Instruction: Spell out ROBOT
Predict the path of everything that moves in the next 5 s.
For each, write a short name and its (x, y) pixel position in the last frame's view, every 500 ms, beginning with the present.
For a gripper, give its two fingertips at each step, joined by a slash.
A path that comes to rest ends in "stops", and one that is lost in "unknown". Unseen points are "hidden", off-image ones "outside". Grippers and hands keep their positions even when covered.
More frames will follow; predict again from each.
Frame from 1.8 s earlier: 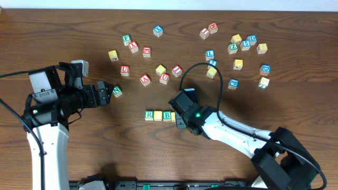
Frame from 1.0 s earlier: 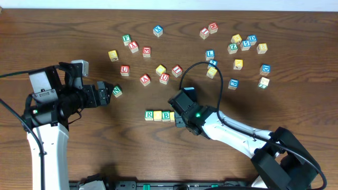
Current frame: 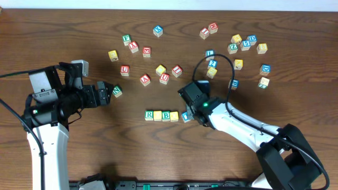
robot's right gripper: (198, 107)/(198, 107) (192, 120)/(192, 120) (189, 119)/(189, 119) (188, 117)/(188, 117) (188, 116)/(188, 116) (188, 114)/(188, 114) (191, 124)/(191, 124) (188, 127)/(188, 127) (185, 125)/(185, 125) stops

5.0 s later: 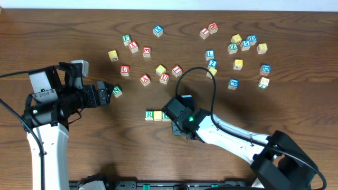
robot's right gripper: (184, 124)/(184, 124) (182, 124)/(182, 124) (181, 128)/(181, 128) (178, 129)/(178, 129) (176, 124)/(176, 124) (179, 131)/(179, 131) (184, 125)/(184, 125) (184, 123)/(184, 123) (180, 124)/(180, 124) (177, 129)/(177, 129) (175, 128)/(175, 128)

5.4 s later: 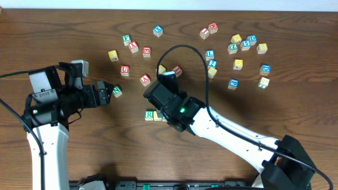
robot's right gripper: (168, 98)/(168, 98) (159, 110)/(159, 110) (158, 124)/(158, 124) (162, 129)/(162, 129) (164, 126)/(164, 126) (167, 124)/(167, 124) (168, 124)/(168, 124) (170, 129)/(170, 129) (175, 125)/(175, 125) stops

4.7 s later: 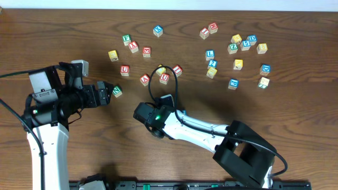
robot's left gripper: (87, 87)/(112, 86) (87, 87)/(112, 86) (87, 87)/(112, 86) (87, 87)/(112, 86) (87, 87)/(112, 86) (87, 87)/(112, 86) (87, 87)/(112, 86) (87, 87)/(112, 86) (87, 86)/(112, 86) (118, 93)/(118, 93) (130, 106)/(130, 106)
robot's right gripper: (176, 122)/(176, 122) (177, 127)/(177, 127) (182, 127)/(182, 127) (183, 123)/(183, 123) (183, 122)/(183, 122) (183, 133)/(183, 133) (210, 93)/(210, 93) (231, 60)/(257, 68) (207, 79)/(230, 74) (207, 82)/(230, 79) (206, 82)/(230, 79)

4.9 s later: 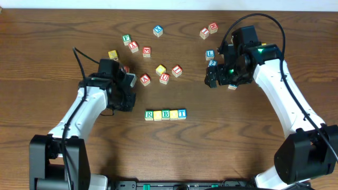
robot's left gripper: (131, 103)/(132, 104) (137, 114)/(138, 114) (141, 117)/(142, 117) (143, 117)/(144, 117) (144, 116)/(145, 116) (139, 116)/(140, 116) (139, 116)/(140, 116) (144, 117)/(145, 117) stops

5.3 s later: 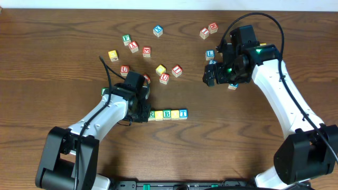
robot's left gripper: (142, 117)/(143, 117) (146, 117)/(146, 118) (144, 117)/(145, 117) (141, 116)/(142, 116) (134, 101)/(136, 101) (128, 100)/(131, 100) (133, 106)/(134, 106) (141, 118)/(142, 118) (157, 128)/(157, 128) (159, 128)/(159, 129) (160, 122)/(161, 122)

